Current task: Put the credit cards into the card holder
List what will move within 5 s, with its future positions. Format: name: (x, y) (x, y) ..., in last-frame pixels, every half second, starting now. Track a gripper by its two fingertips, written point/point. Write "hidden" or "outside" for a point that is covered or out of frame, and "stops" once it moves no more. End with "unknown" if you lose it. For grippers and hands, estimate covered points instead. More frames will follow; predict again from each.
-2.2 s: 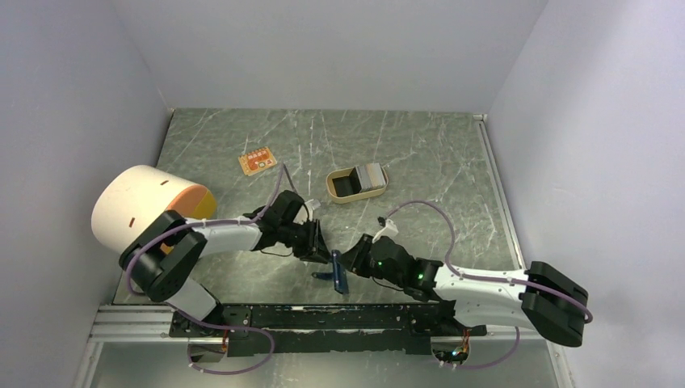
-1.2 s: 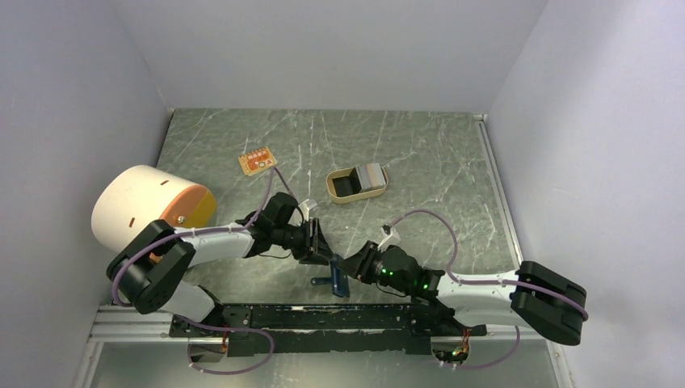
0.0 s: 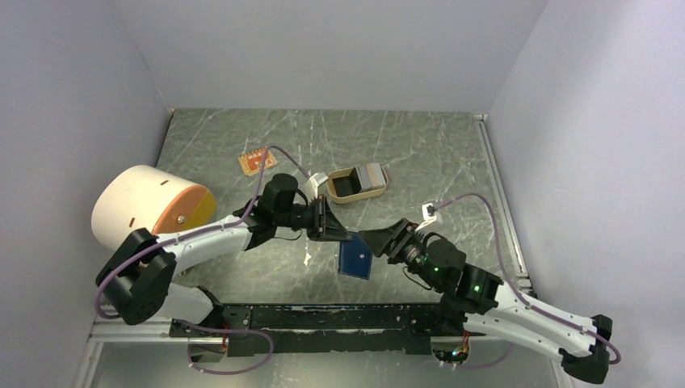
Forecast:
blue card holder: (355, 256) (332, 270) (325, 272) (325, 272) (328, 273) (334, 273) stops
robot's left gripper: (350, 238)/(351, 238) (323, 259)/(325, 257) (311, 257)/(320, 255) (310, 269)/(318, 267) (315, 270)/(322, 268) (320, 271)/(326, 268) stops
robot's right gripper: (359, 232)/(370, 235) (358, 246)/(369, 249) (346, 263)/(352, 264) (343, 269)/(344, 270) (344, 265)/(344, 265) (343, 264)/(347, 263) (352, 265)/(360, 266) (355, 264)/(356, 264) (350, 265)/(350, 265) (341, 269)/(341, 269) (340, 271)/(340, 271)

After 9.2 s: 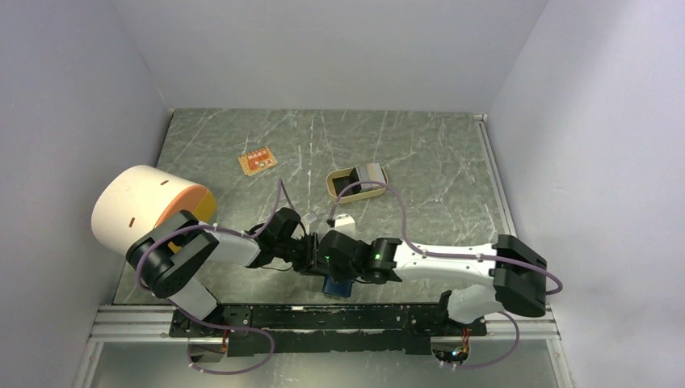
robot's right gripper: (330, 273)/(333, 272) (347, 276)/(350, 276) (345, 277)/(348, 277) (345, 276)/(347, 275) (343, 277)/(346, 277) (342, 274)/(352, 273) (341, 272)/(348, 272) (347, 273)/(347, 273) (339, 272)/(349, 271) (345, 273)/(351, 272) (348, 272)/(349, 272)

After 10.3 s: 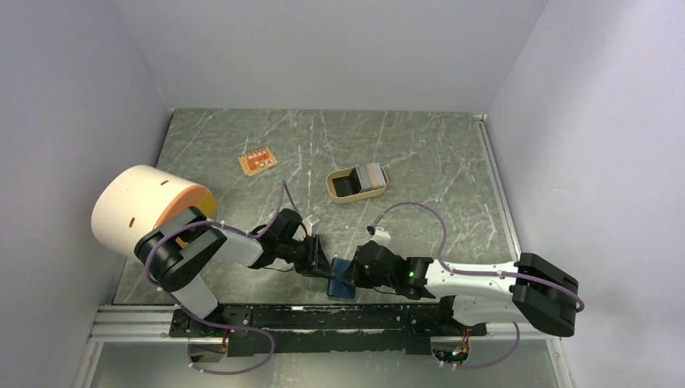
robot's left gripper: (331, 276)/(334, 275) (332, 277)/(335, 276) (332, 277)/(335, 276) (332, 277)/(335, 276) (334, 274)/(337, 272) (327, 270)/(331, 269) (344, 249)/(347, 248) (332, 242)/(335, 241) (320, 240)/(323, 239) (320, 251)/(323, 250) (322, 253)/(325, 252)
robot's right gripper: (343, 276)/(345, 276) (345, 276)/(346, 277) (348, 274)/(350, 275) (351, 269)/(352, 270) (346, 267)/(346, 268) (339, 269)/(339, 269) (337, 269)/(337, 269) (337, 269)/(338, 271) (335, 257)/(338, 258) (353, 266)/(358, 266) (359, 272)/(363, 272)

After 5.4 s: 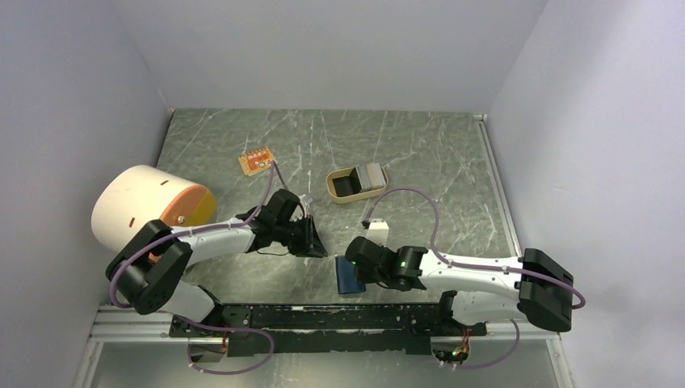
robot's left gripper: (324, 255)/(327, 254) (324, 256)/(327, 255) (324, 257)/(327, 256) (328, 265)/(332, 264) (333, 268)/(337, 267) stops

